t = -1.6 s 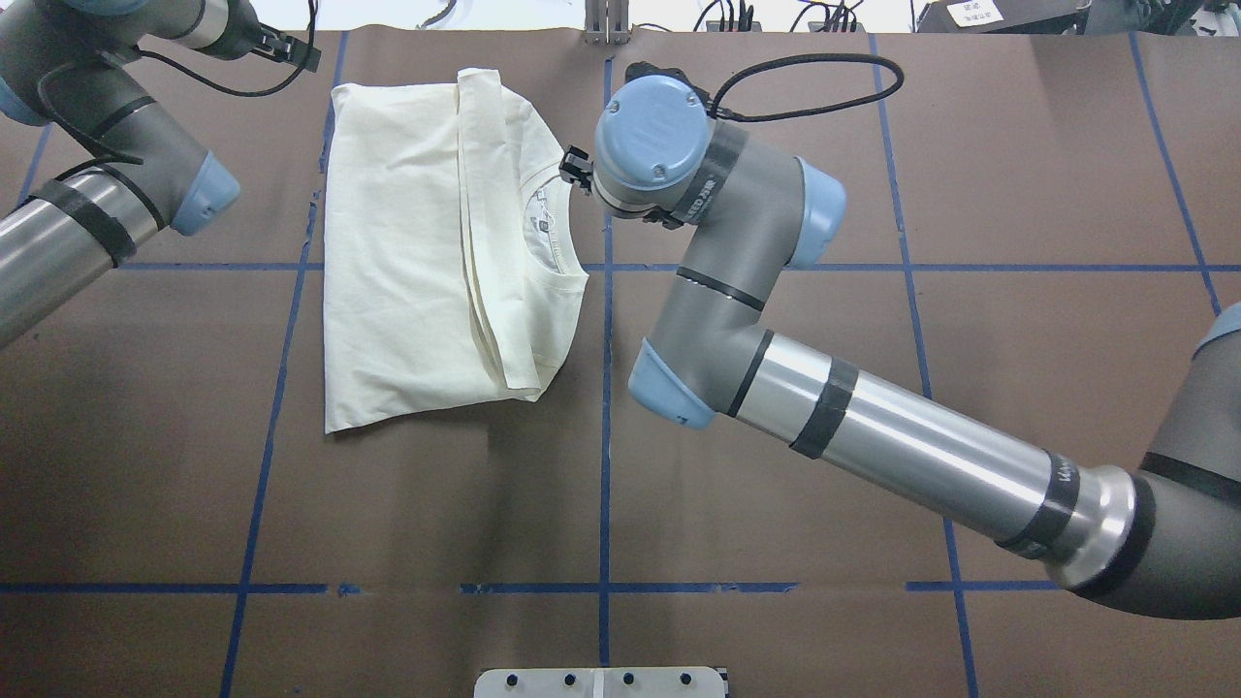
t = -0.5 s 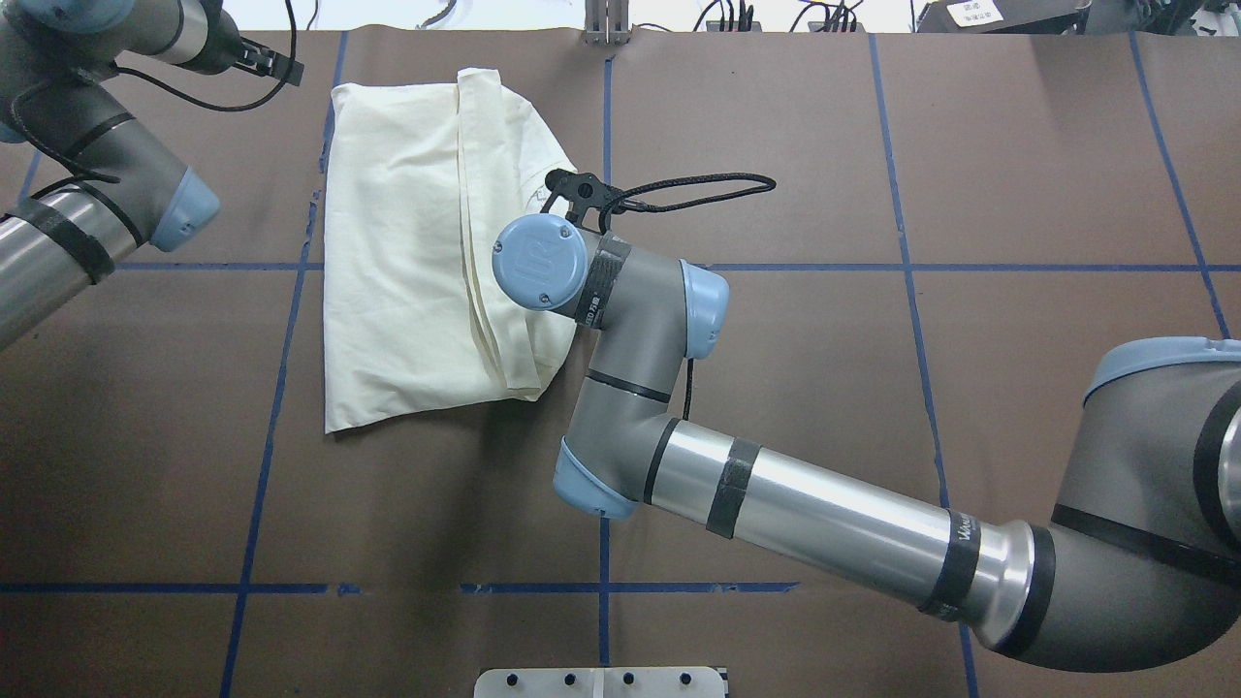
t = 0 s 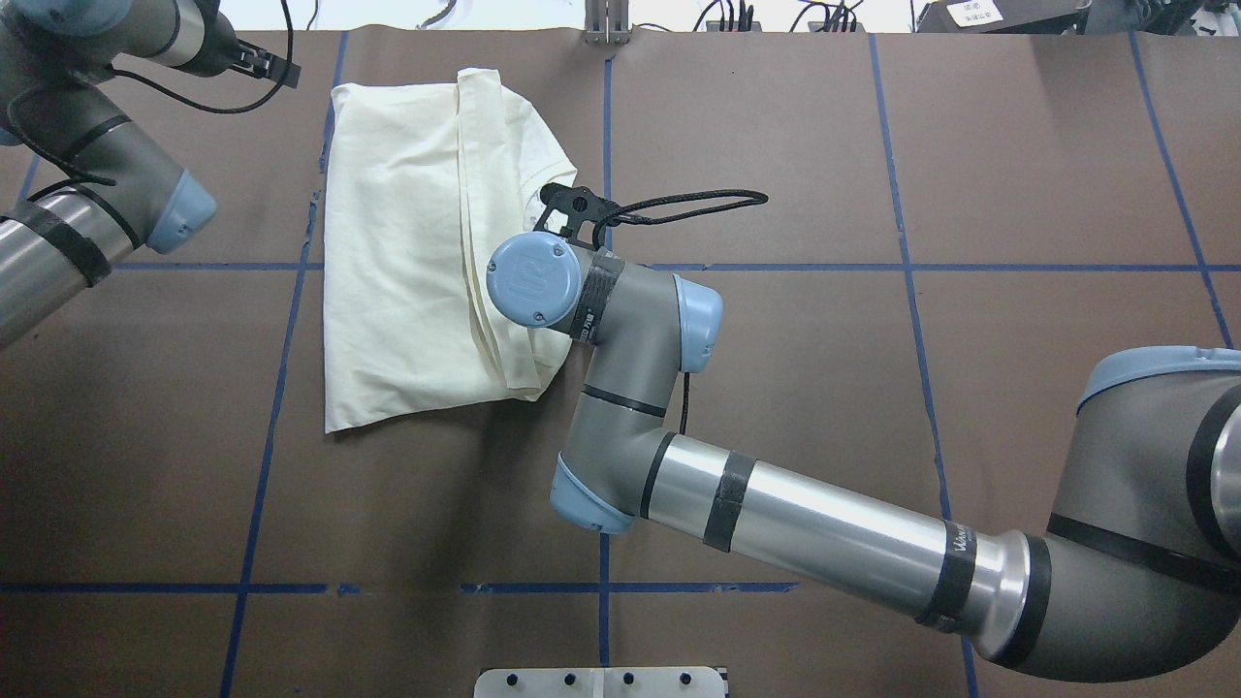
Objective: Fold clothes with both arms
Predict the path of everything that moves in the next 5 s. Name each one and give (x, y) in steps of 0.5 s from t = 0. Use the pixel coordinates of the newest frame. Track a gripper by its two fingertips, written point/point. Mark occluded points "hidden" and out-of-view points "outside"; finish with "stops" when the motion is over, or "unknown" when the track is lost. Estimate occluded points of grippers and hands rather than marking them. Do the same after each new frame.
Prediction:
cream T-shirt: (442, 248) (465, 259) (487, 269) (517, 284) (565, 310) (597, 328) stops
robot's right gripper: (556, 283)/(590, 294) (566, 287)/(586, 293) (581, 284)/(582, 284) (676, 330)/(677, 330) (736, 385)/(748, 387) (656, 388)/(722, 385) (616, 406)/(687, 386) (631, 412)/(697, 384) (632, 422)/(696, 393) (633, 428)/(697, 398) (667, 409)/(730, 377)

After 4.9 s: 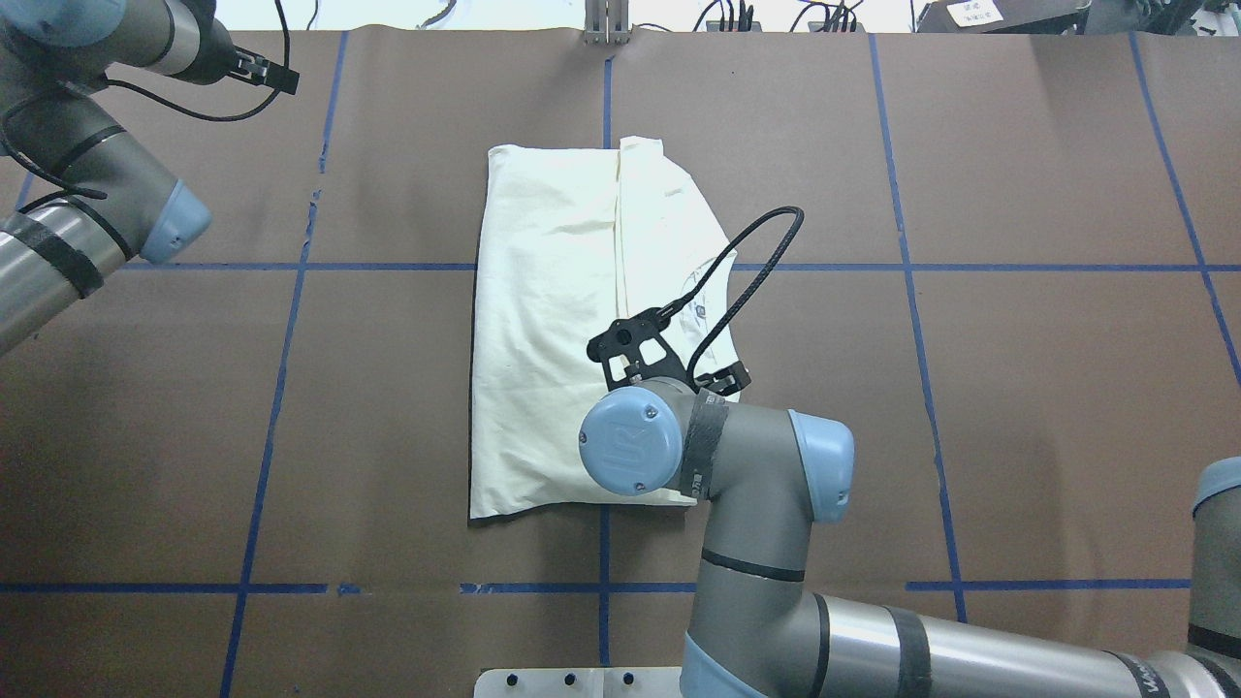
robot's right gripper: (659, 413)/(723, 382) (748, 408)/(812, 374) (756, 379)/(826, 347) (644, 309)/(715, 284) (611, 289)/(679, 270) (618, 291)/(664, 280) (635, 287)/(644, 285) (668, 284)/(669, 283) (716, 291)/(718, 291) (682, 261)/(732, 250) (646, 211)/(713, 193)

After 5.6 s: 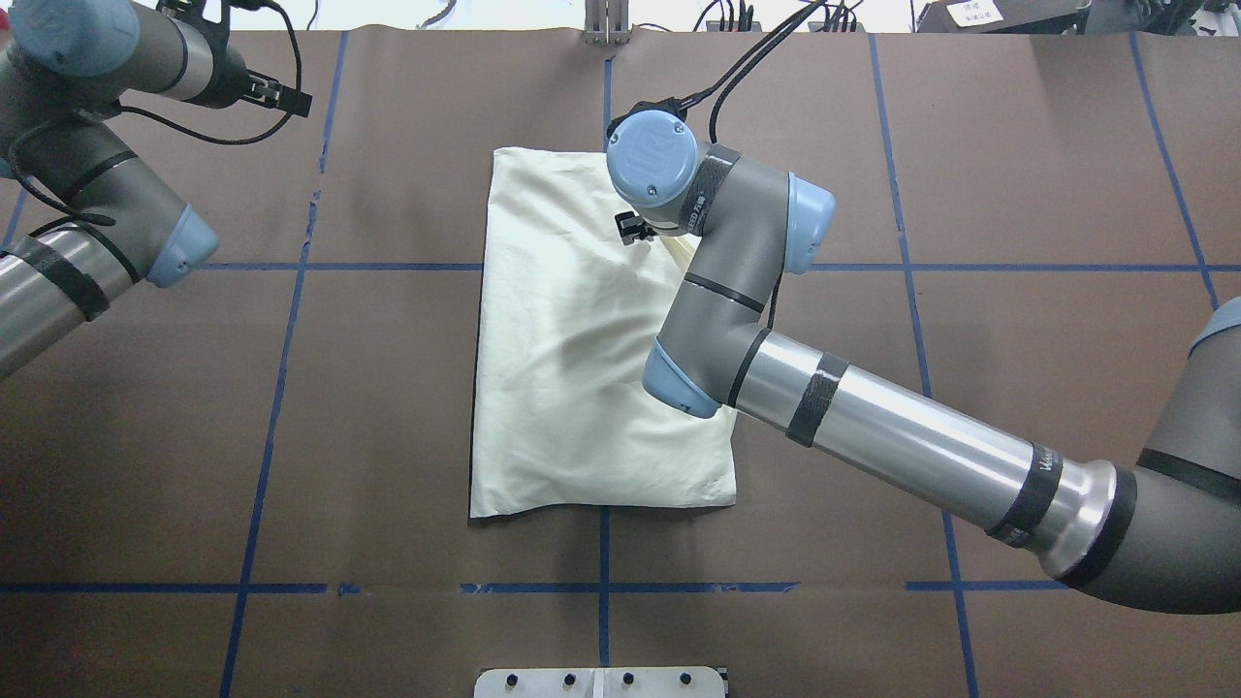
robot's left gripper: (244, 82)/(307, 106) (244, 84)/(307, 108) (247, 84)/(310, 108) (273, 102)/(336, 122) (328, 201)/(389, 206) (380, 348)/(441, 344) (416, 446)/(474, 433) (447, 480)/(486, 464) (469, 503)/(507, 485) stops
robot's right gripper: (652, 234)/(715, 211) (671, 236)/(731, 210) (742, 197)/(802, 165) (747, 179)/(812, 153) (729, 260)/(802, 254) (731, 342)/(808, 364) (744, 391)/(811, 423) (755, 394)/(819, 428) stops

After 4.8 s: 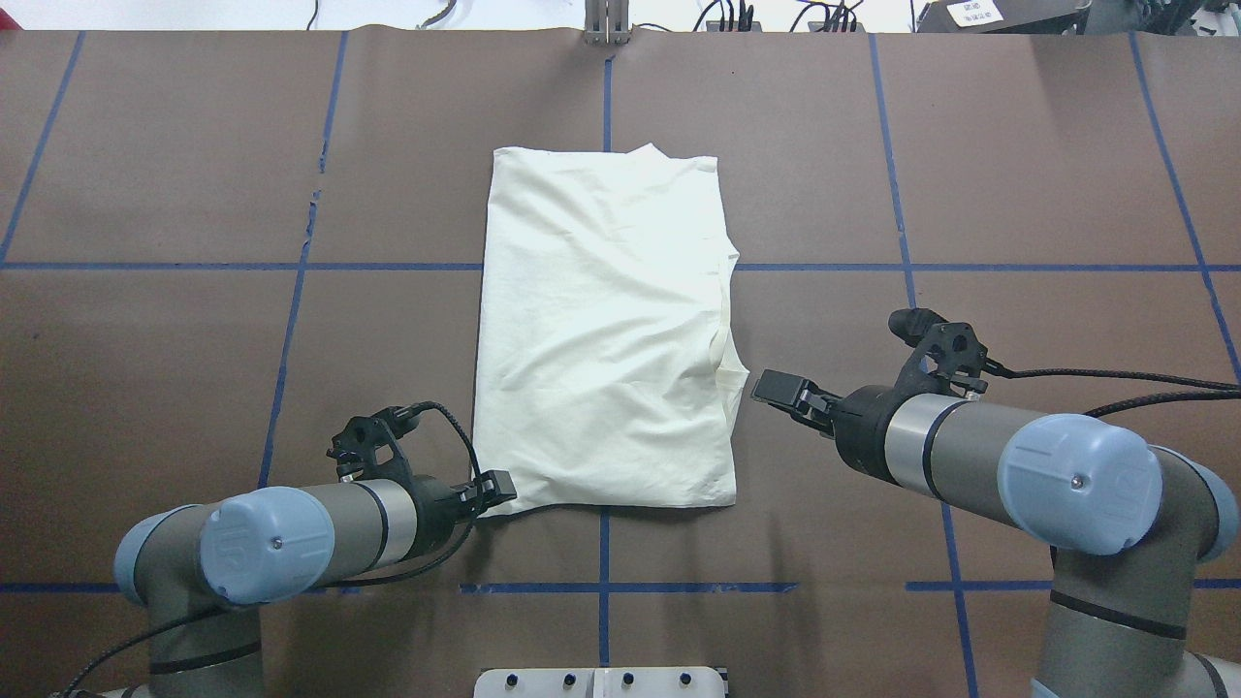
robot's left gripper: (472, 508)/(513, 490) (467, 510)/(511, 491) (468, 510)/(512, 492) (480, 506)/(510, 493) (495, 501)/(504, 498) (510, 495)/(512, 495) (511, 486)/(513, 486) (512, 482)/(514, 481) stops
robot's right gripper: (757, 390)/(821, 424) (757, 390)/(821, 424) (757, 390)/(820, 424) (757, 391)/(821, 424) (756, 393)/(819, 426) (707, 408)/(765, 450) (676, 435)/(732, 485) (666, 443)/(719, 492) (663, 452)/(714, 498) (658, 445)/(705, 489) (660, 442)/(689, 471)

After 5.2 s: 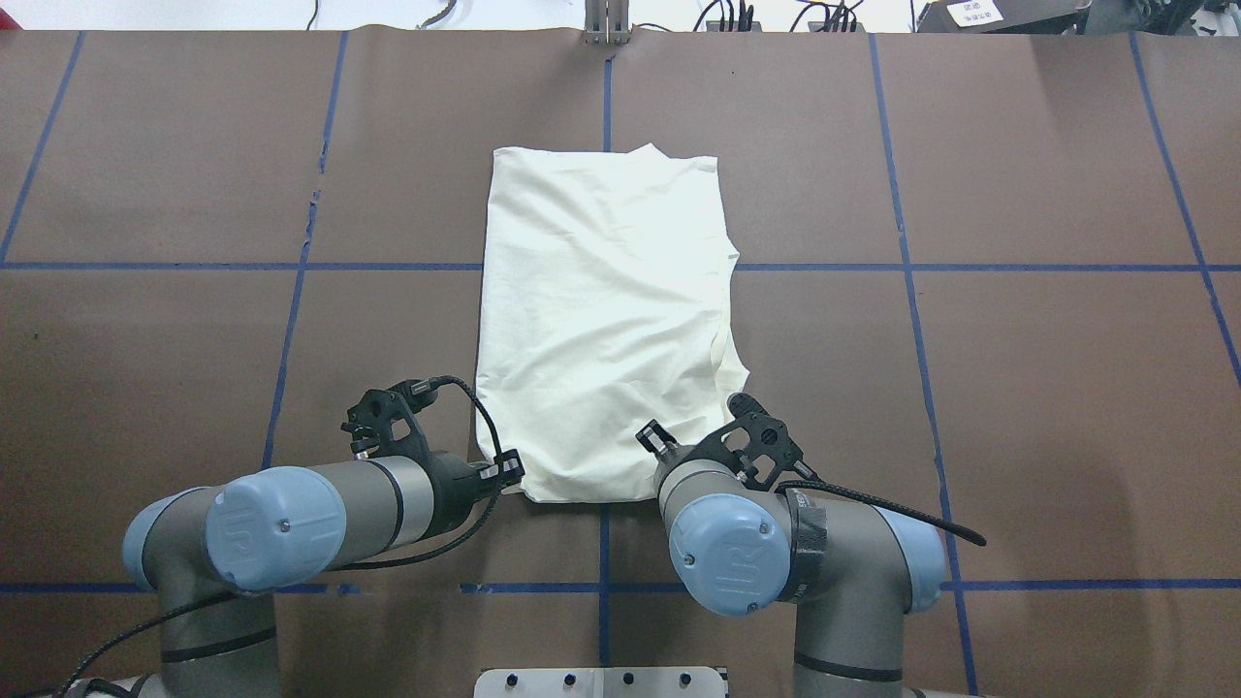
cream T-shirt: (609, 328) (612, 339) (624, 400) (627, 411) (629, 402) (630, 393) (630, 391) (628, 388) (630, 382) (636, 370) (642, 359)
robot's left gripper: (513, 473)/(515, 473) (507, 471)/(509, 470) (462, 502)/(464, 501) (487, 413)/(489, 413) (508, 299)/(510, 298) (519, 287)/(521, 287) (505, 282)/(540, 280) (462, 255)/(532, 260) (449, 249)/(519, 255) stops
robot's right gripper: (671, 448)/(679, 457) (686, 445)/(687, 446) (722, 501)/(724, 502) (713, 438)/(714, 439) (696, 342)/(697, 343) (700, 327)/(701, 328) (696, 311)/(717, 324) (651, 303)/(719, 327) (627, 365)/(700, 369) (660, 337)/(729, 337) (717, 214)/(787, 218)

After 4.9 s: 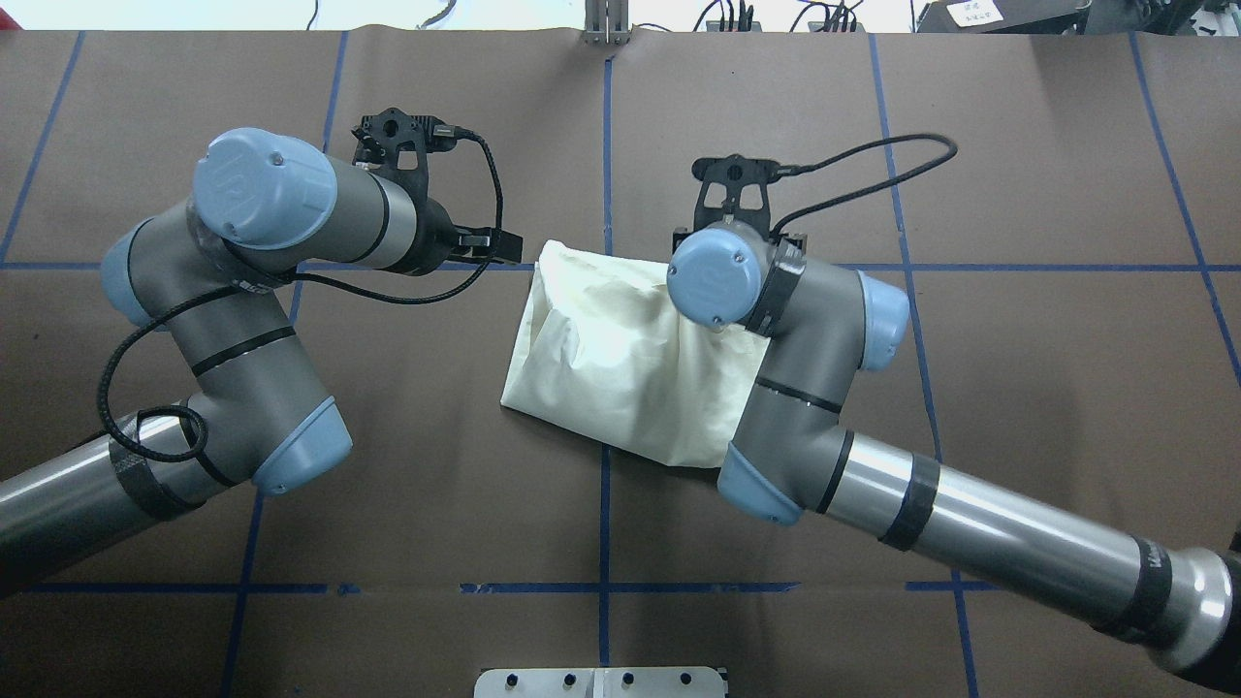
robot's left gripper: (444, 252)/(513, 257) (451, 262)/(514, 276) (475, 300)/(512, 342) (497, 333)/(518, 384) (519, 332)/(540, 384) (532, 350)/(552, 402) (549, 356)/(569, 406) (558, 383)/(562, 393) (546, 409)/(547, 412) (504, 373)/(522, 414) (511, 358)/(541, 381)
robot's right gripper: (712, 228)/(780, 232) (720, 156)/(789, 169) (729, 143)/(799, 157) (735, 145)/(805, 159) (741, 150)/(811, 163) (740, 149)/(810, 163) (741, 149)/(812, 163) (744, 151)/(814, 165) stops

